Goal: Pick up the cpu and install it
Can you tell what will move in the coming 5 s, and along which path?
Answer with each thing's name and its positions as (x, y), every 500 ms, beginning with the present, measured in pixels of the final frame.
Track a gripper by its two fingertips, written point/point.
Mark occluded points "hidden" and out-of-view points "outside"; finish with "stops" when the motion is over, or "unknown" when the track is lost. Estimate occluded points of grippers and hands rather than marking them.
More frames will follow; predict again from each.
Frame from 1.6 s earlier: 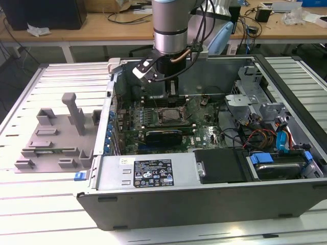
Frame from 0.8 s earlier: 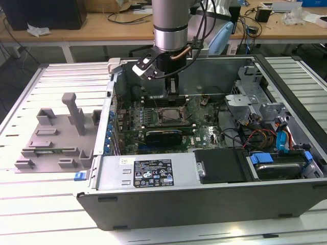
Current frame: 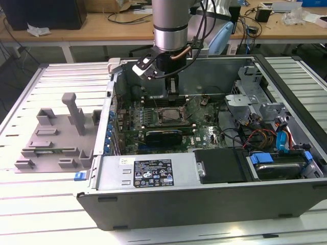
gripper: (172, 105)/(172, 105) (172, 105)/(172, 105) (172, 104)/(172, 104) (172, 99)/(172, 99) (172, 96)/(172, 96) (174, 96)/(174, 96) (177, 96)/(177, 96) (181, 96)/(181, 96) (187, 96)/(187, 96) (193, 96)/(193, 96) (199, 96)/(199, 96)

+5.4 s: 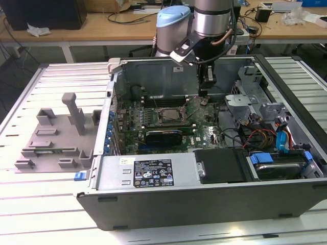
metal CPU socket cover: (192, 108) (192, 108) (192, 108) (192, 108) (190, 108) (187, 108) (184, 108) (177, 111) (171, 114) stops
gripper: (202, 97)/(202, 96) (205, 100)/(205, 100) (205, 104)/(205, 104) (205, 105)/(205, 105) (204, 105)/(204, 105) (199, 105)/(199, 105) (192, 105)/(192, 105) (183, 105)/(183, 105) (178, 105)/(178, 105) (176, 107)/(176, 107) (174, 107)/(174, 107)

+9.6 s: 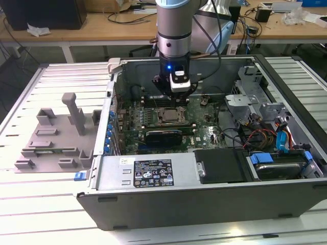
gripper: (175, 106)/(175, 106) (175, 106)/(174, 106) (173, 107)/(173, 107) (172, 110)/(172, 110) (171, 110)/(171, 110) (170, 110)/(170, 110) (167, 113)/(167, 113) (164, 114)/(163, 114) stops

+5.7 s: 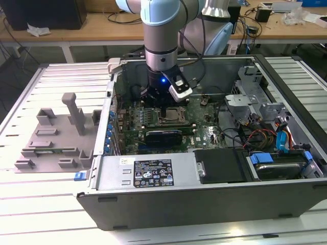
gripper: (164, 115)/(163, 115) (164, 115)/(163, 115) (162, 114)/(162, 114) (162, 115)/(162, 115) (162, 115)/(162, 115) (163, 115)/(163, 115) (164, 115)/(164, 115) (164, 115)/(164, 115) (164, 111)/(164, 111) (165, 109)/(165, 109) (170, 109)/(170, 109)

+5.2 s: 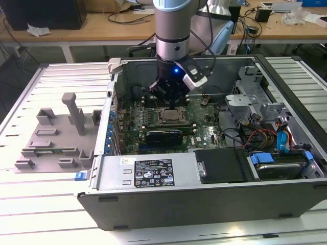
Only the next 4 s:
gripper: (172, 109)/(172, 109) (172, 106)/(172, 106) (172, 105)/(172, 105) (172, 105)/(172, 105) (172, 105)/(172, 105) (169, 105)/(169, 105) (163, 105)/(163, 105) (157, 105)/(157, 105) (156, 105)/(156, 105)

